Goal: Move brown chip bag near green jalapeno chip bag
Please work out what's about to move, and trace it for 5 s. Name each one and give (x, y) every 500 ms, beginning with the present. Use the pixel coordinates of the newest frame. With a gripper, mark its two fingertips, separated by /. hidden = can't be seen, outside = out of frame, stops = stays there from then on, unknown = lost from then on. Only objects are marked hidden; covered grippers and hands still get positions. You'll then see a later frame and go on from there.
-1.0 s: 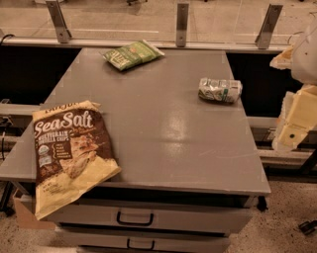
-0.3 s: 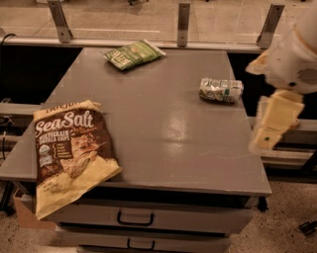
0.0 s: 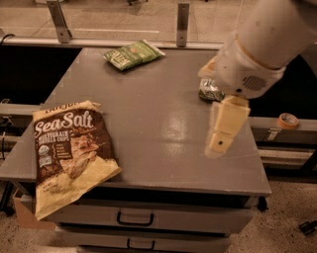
brown chip bag: (72, 155) (72, 155) (72, 155) (72, 155) (72, 155) (72, 155) (73, 155) (74, 156) (72, 150) (80, 128) (85, 112)
robot gripper: (213, 154)/(200, 74) (165, 164)/(148, 82) (145, 171)/(126, 87) (114, 163)/(103, 85) (81, 152)/(74, 84) (60, 144)/(57, 88) (58, 135)/(56, 99) (57, 126)/(56, 110) (57, 115)/(57, 107) (63, 91)/(63, 84) (68, 75)/(67, 69)

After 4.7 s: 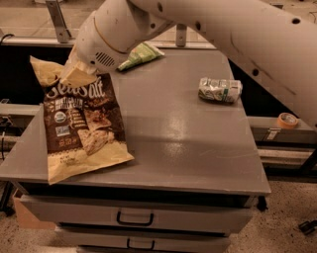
brown chip bag: (83, 121) (86, 107) (89, 94) (91, 85) (95, 83) (110, 82) (123, 77) (133, 72) (141, 70) (146, 70) (148, 73)
robot gripper: (65, 83)/(64, 76) (69, 72)/(68, 65) (73, 60)/(72, 54) (76, 53)/(75, 46) (81, 51)/(80, 45) (102, 51)/(102, 45) (119, 48)/(119, 42) (132, 45)/(132, 40) (143, 45)/(143, 40) (150, 48)/(153, 33) (152, 60)/(165, 17)

